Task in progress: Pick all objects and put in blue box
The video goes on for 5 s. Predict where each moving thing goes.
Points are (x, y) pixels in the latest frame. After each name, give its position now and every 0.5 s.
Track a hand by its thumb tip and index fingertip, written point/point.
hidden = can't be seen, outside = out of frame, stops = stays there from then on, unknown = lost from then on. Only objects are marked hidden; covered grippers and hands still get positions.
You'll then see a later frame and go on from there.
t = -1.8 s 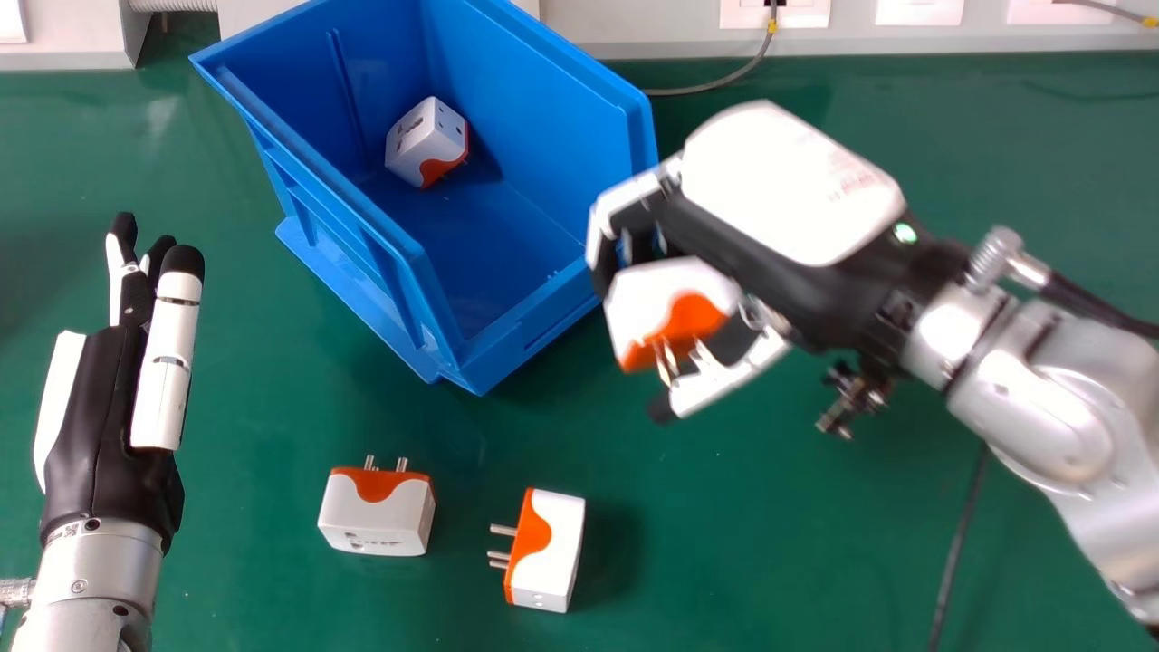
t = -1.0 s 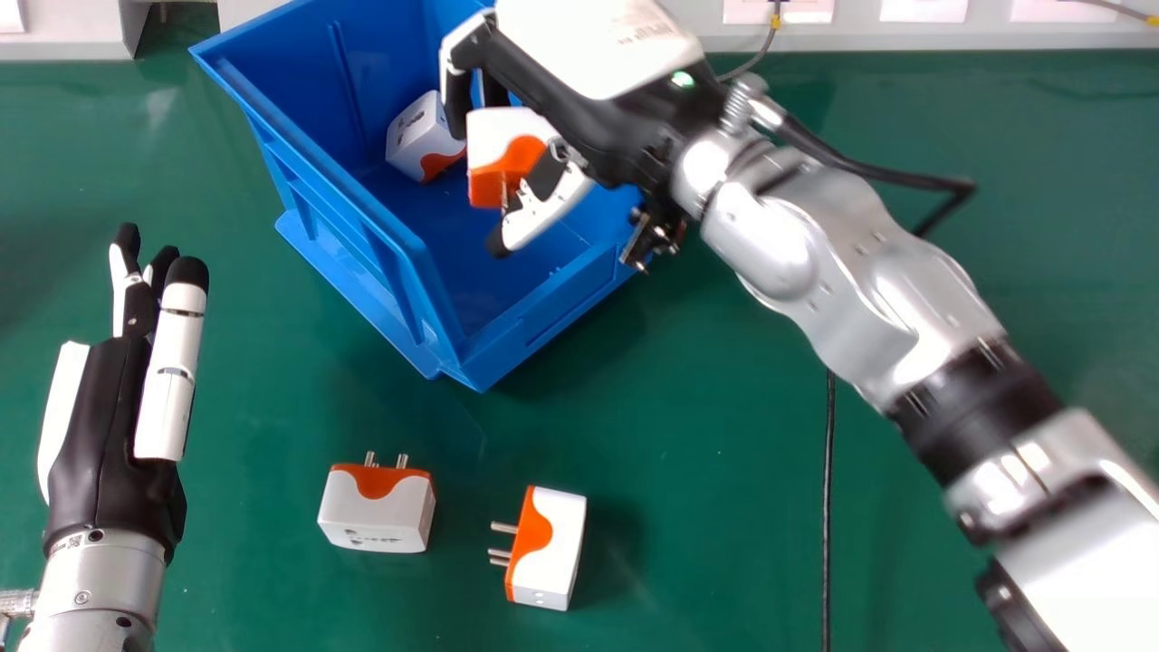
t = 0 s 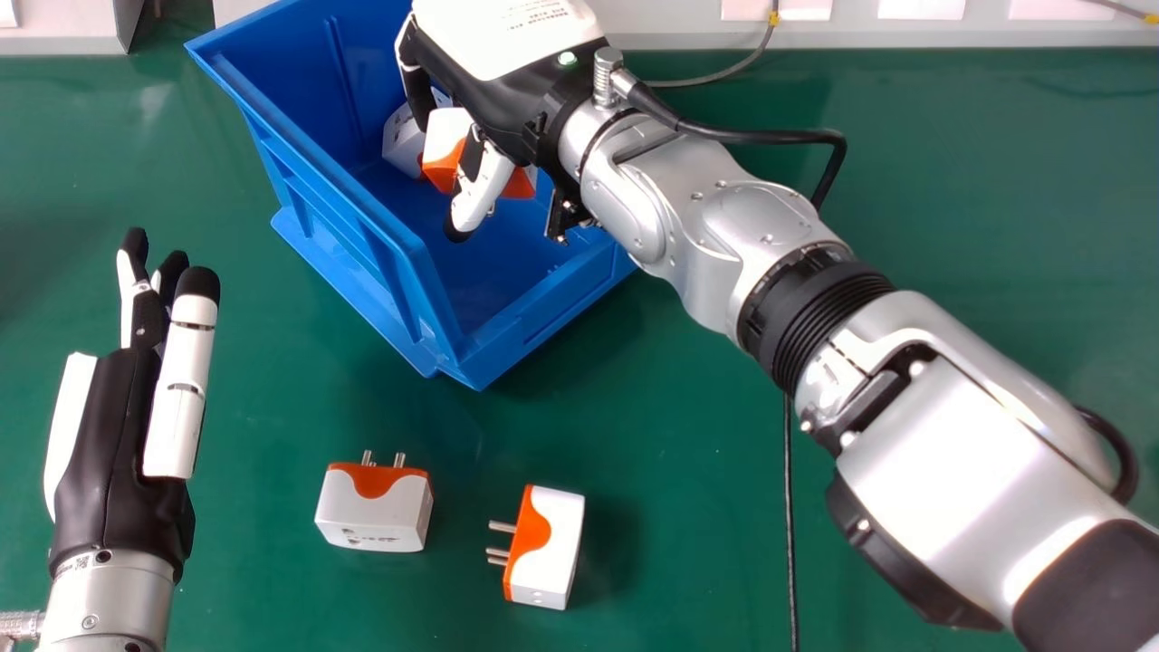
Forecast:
white and orange plug adapter: (474, 154) (487, 173) (502, 201) (520, 241) (520, 238) (520, 236) (517, 241) stops
right robot hand: (455, 232)/(426, 125) (468, 247)/(439, 148) (479, 251)/(435, 129) (485, 241)/(406, 49) (489, 232)/(457, 27) (492, 223)/(509, 4) (564, 344)/(625, 77) (596, 517)/(645, 255) (569, 631)/(579, 385) (540, 649)/(536, 434) (513, 641)/(505, 453)

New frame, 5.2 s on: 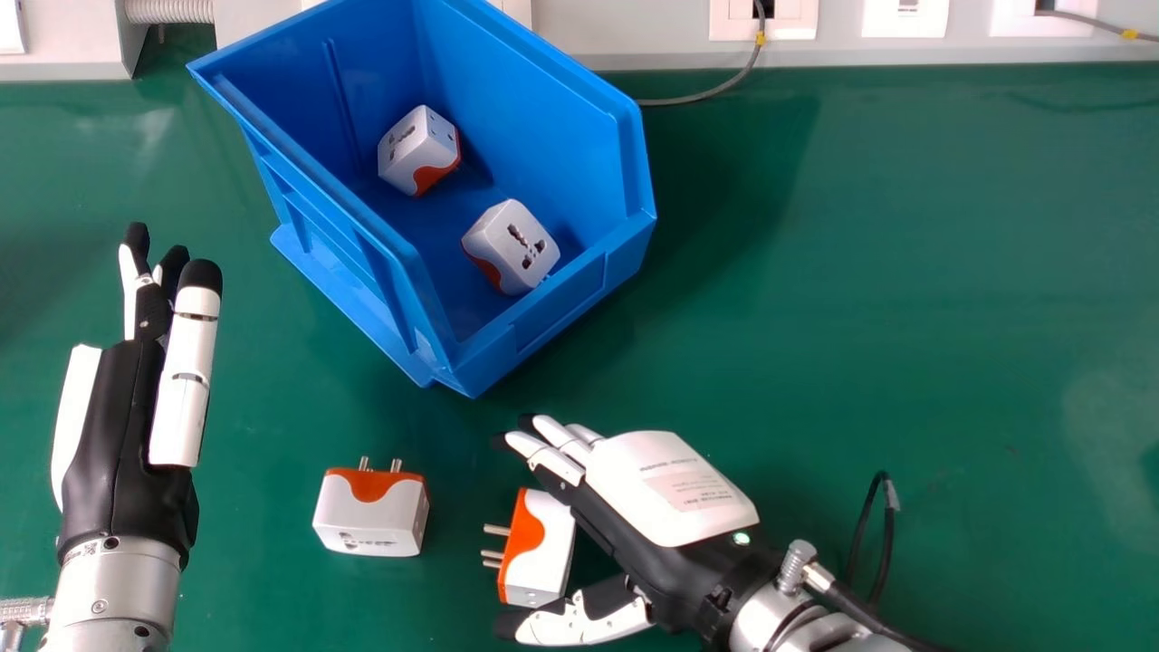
white and orange plug adapter: (534, 547) (532, 542) (527, 545) (526, 546) (523, 549) (523, 549) (522, 545) (519, 543) (516, 539) (515, 538) (511, 528)
left robot hand: (201, 270)/(138, 232) (199, 266)/(136, 228) (199, 264)/(134, 228) (200, 262)/(136, 226) (203, 257)/(138, 223) (203, 255)/(139, 221) (201, 246)/(138, 210) (199, 241)/(135, 207) (199, 240)/(134, 208) (199, 238)/(132, 205) (204, 226)/(137, 192)
right robot hand: (503, 627)/(498, 440) (500, 616)/(494, 435) (494, 610)/(484, 427) (494, 609)/(478, 433) (503, 621)/(480, 460) (525, 627)/(480, 482) (532, 614)/(473, 471) (536, 611)/(470, 475) (534, 608)/(466, 477) (522, 607)/(472, 490) (515, 595)/(464, 497)

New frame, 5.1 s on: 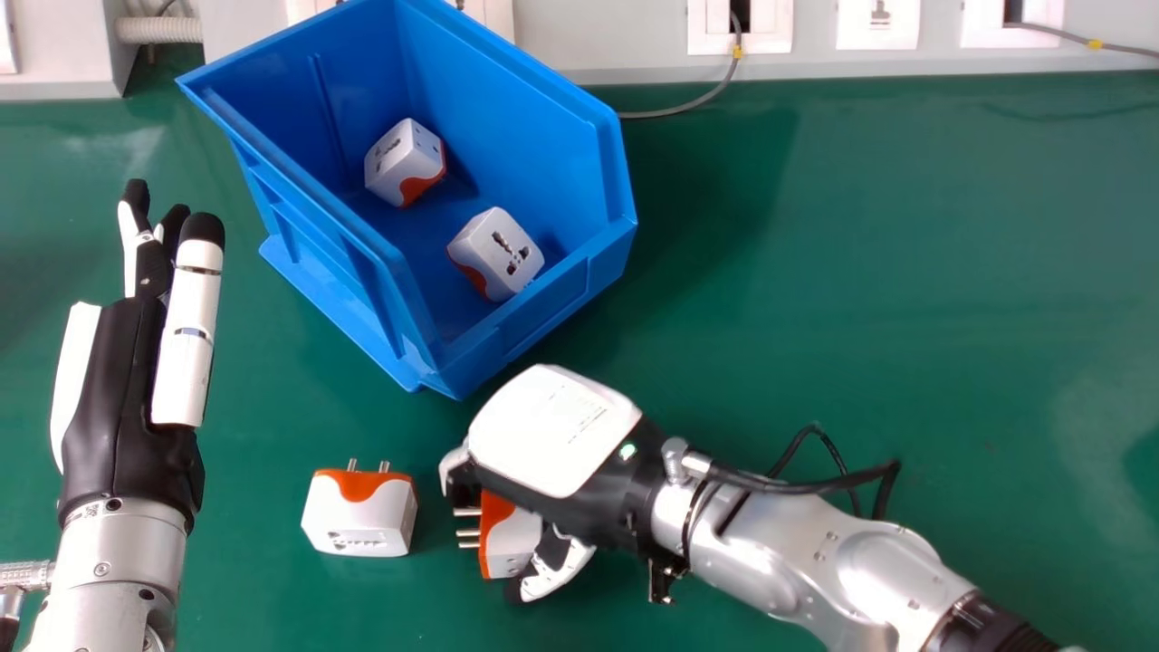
white and orange plug adapter: (496, 254) (507, 254) (514, 252) (522, 244) (518, 244) (515, 243) (513, 241) (513, 239) (513, 237) (517, 234) (523, 230)
white and orange plug adapter: (511, 525) (514, 522) (520, 518) (608, 527) (606, 432) (603, 336) (569, 240) (494, 153) (448, 139) (422, 166) (402, 191)
left robot hand: (205, 223)/(138, 188) (201, 226)/(132, 192) (203, 226)/(134, 192) (208, 225)/(141, 190) (211, 225)/(145, 192) (214, 226)/(148, 193) (217, 231)/(152, 197) (220, 241)/(153, 204) stops
right robot hand: (514, 592)/(462, 498) (525, 601)/(464, 494) (531, 598)/(478, 494) (625, 612)/(569, 494) (612, 522)/(564, 400) (600, 431)/(560, 306) (561, 337)/(528, 210) (489, 249)/(458, 121) (466, 223)/(432, 98) (471, 227)/(442, 121) (474, 216)/(449, 133)

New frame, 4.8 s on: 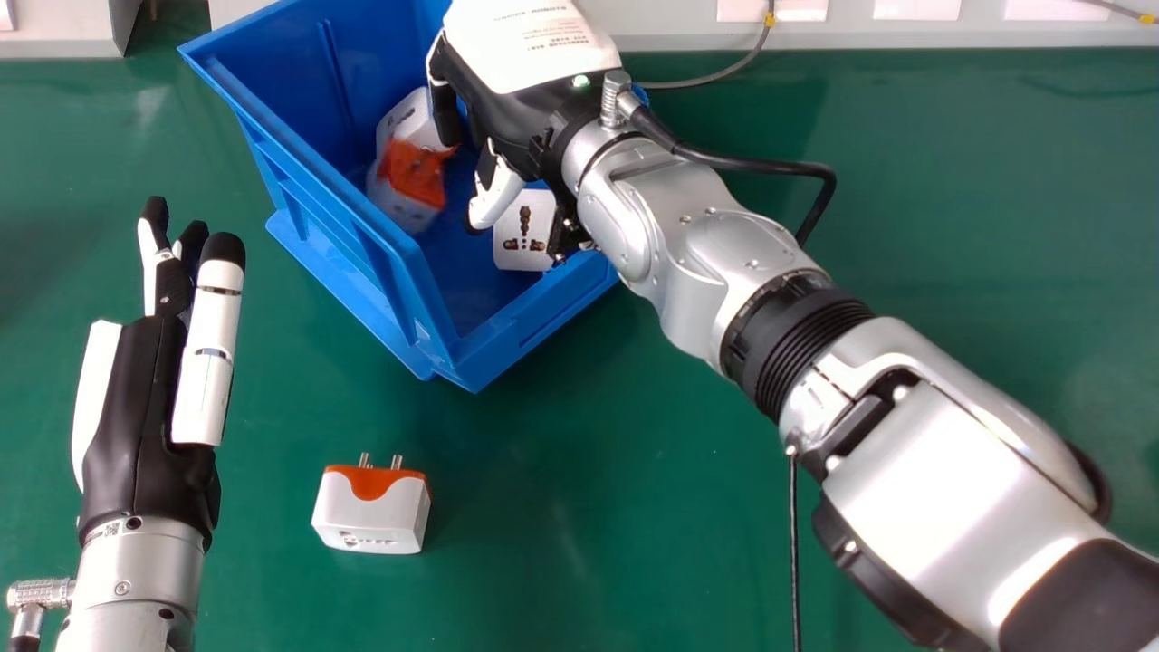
white and orange plug adapter: (408, 185) (394, 199) (386, 209) stops
left robot hand: (225, 243)/(156, 205) (228, 239)/(160, 202) (225, 248)/(157, 211) (212, 274)/(142, 236) (199, 301)/(127, 262) (185, 319)/(112, 279) (173, 326)/(100, 286) (165, 325)/(93, 285) (158, 324)/(85, 284) (156, 329)/(88, 292) (157, 329)/(89, 293)
right robot hand: (474, 223)/(449, 141) (472, 206)/(448, 120) (487, 225)/(465, 132) (528, 297)/(511, 197) (569, 369)/(556, 261) (579, 494)/(555, 386) (561, 601)/(490, 503) (533, 626)/(375, 547) (505, 650)/(261, 590) (446, 650)/(249, 506) (427, 650)/(249, 482)

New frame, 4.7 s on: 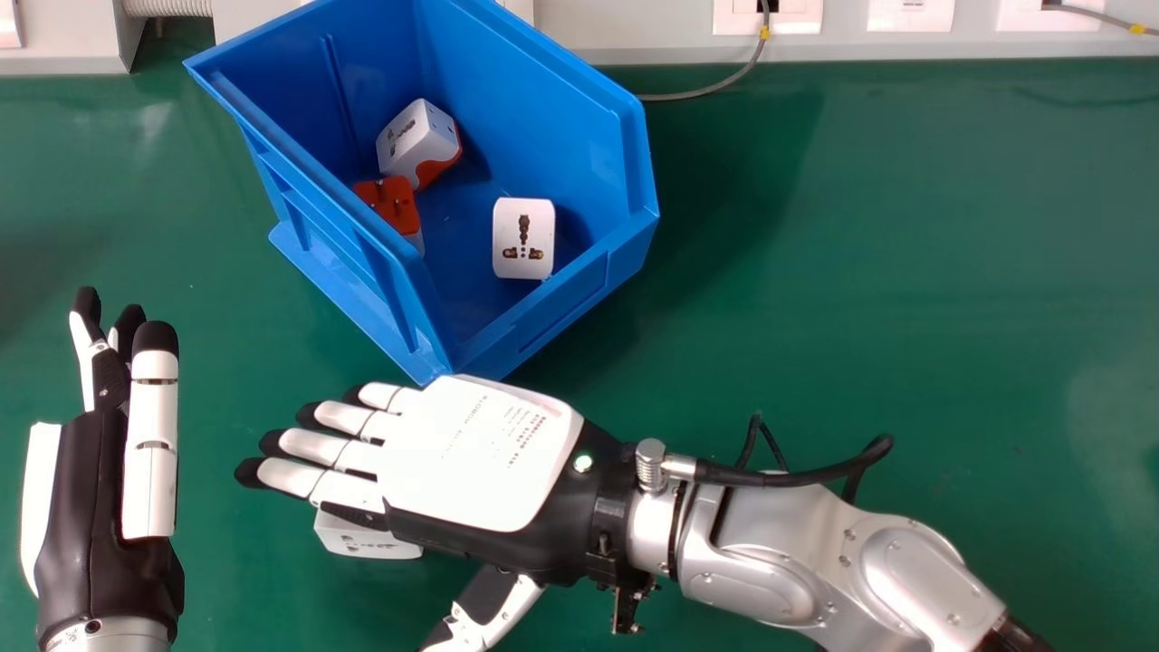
left robot hand: (156, 331)/(89, 295) (158, 328)/(89, 291) (161, 325)/(89, 287) (165, 321)/(91, 283) (175, 314)/(100, 276) (185, 308)/(109, 270) (190, 308)/(110, 269) (196, 307)/(113, 268) (200, 304)/(118, 266) (206, 299)/(125, 262) (211, 299)/(129, 263)
right robot hand: (422, 650)/(244, 473) (430, 650)/(252, 489) (439, 650)/(259, 505) (446, 649)/(263, 516) (448, 632)/(256, 507) (451, 616)/(248, 498) (468, 593)/(245, 508) (463, 563)/(241, 505) (459, 544)/(240, 498) (458, 542)/(238, 501) (452, 540)/(234, 509)

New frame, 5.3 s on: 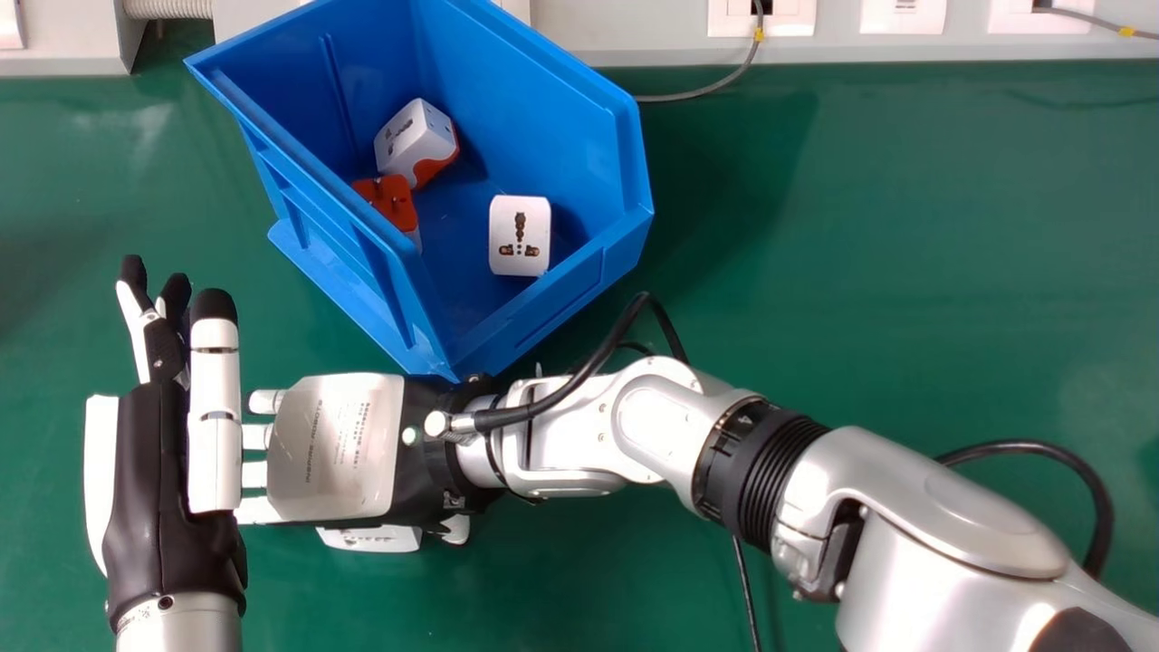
white and orange plug adapter: (371, 507) (373, 506) (374, 507) (393, 507) (422, 493) (426, 513) (432, 560) (440, 602) (474, 584) (524, 493) (573, 415)
left robot hand: (214, 299)/(132, 264) (214, 300)/(128, 264) (216, 295)/(130, 259) (217, 292)/(132, 255) (215, 290)/(132, 254) (212, 284)/(127, 248) (212, 282)/(129, 248) (211, 280)/(130, 247) stops
right robot hand: (449, 538)/(232, 514) (448, 535)/(238, 514) (442, 533)/(276, 512) (460, 531)/(326, 505) (489, 518)/(359, 484) (496, 538)/(366, 494) (504, 591)/(374, 547) (513, 639)/(382, 592) (544, 630)/(417, 570) (575, 549)/(470, 465) (618, 478)/(520, 382)

